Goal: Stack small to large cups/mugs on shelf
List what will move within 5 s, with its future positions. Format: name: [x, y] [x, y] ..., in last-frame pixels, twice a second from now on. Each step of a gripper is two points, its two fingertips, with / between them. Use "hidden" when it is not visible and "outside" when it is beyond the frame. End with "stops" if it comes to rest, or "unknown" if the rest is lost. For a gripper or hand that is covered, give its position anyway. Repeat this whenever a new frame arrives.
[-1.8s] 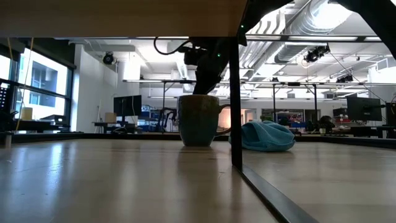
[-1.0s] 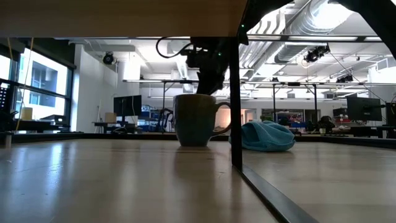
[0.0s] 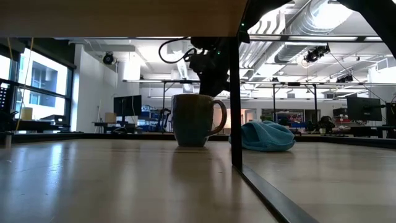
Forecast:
robot's right gripper: [202, 107]/[203, 108] [198, 107]/[200, 109] [193, 103]/[194, 105] [206, 107]/[207, 109] [201, 102]/[204, 105] [191, 79]/[191, 82] [200, 87]/[199, 89] [207, 95]/[208, 97] [210, 95]/[214, 99] [209, 95]/[214, 98] [215, 95]/[215, 98]

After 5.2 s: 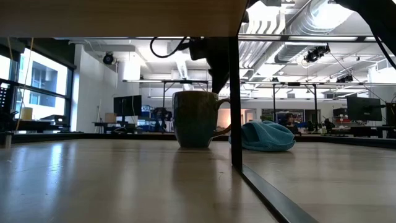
robot's right gripper: [215, 95]/[215, 98] [210, 86]/[206, 91] [211, 84]/[204, 88] [212, 90]/[205, 93] [211, 101]/[204, 103] [208, 104]/[206, 105] [200, 103]/[200, 103] [199, 104]/[199, 104] [197, 106]/[198, 107] [198, 107]/[199, 109] [196, 103]/[196, 106]

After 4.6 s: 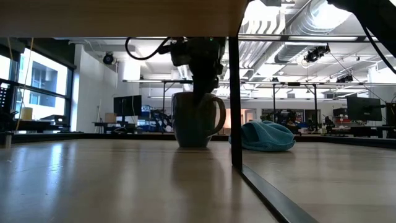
green and brown ceramic mug: [197, 119] [196, 119] [194, 118] [190, 118] [188, 118] stops
robot's right gripper: [197, 106]/[198, 109] [198, 102]/[196, 106] [198, 103]/[197, 106] [183, 100]/[184, 101] [182, 101]/[183, 103] [169, 91]/[172, 97] [173, 86]/[176, 93] [203, 97]/[201, 102] [198, 96]/[196, 100] [194, 95]/[192, 99] [193, 100]/[192, 102]

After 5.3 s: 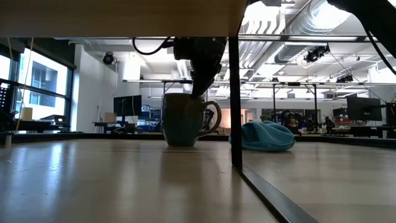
robot's right gripper: [195, 101]/[195, 103] [195, 101]/[195, 102] [191, 100]/[191, 101] [185, 99]/[186, 100] [178, 96]/[182, 99] [172, 90]/[176, 95] [183, 78]/[183, 83] [194, 77]/[191, 79] [204, 93]/[200, 95] [198, 95]/[195, 96] [201, 105]/[197, 105]

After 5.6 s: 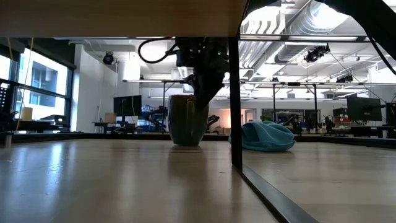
green and brown ceramic mug: [188, 120] [197, 111] [202, 95] [203, 72] [206, 60] [204, 47] [207, 26] hidden hidden hidden hidden
robot's right gripper: [200, 112]/[197, 112] [201, 105]/[201, 105] [210, 87]/[210, 87] [207, 53]/[207, 53] [215, 44]/[215, 44] [217, 27]/[216, 27] outside outside outside outside outside

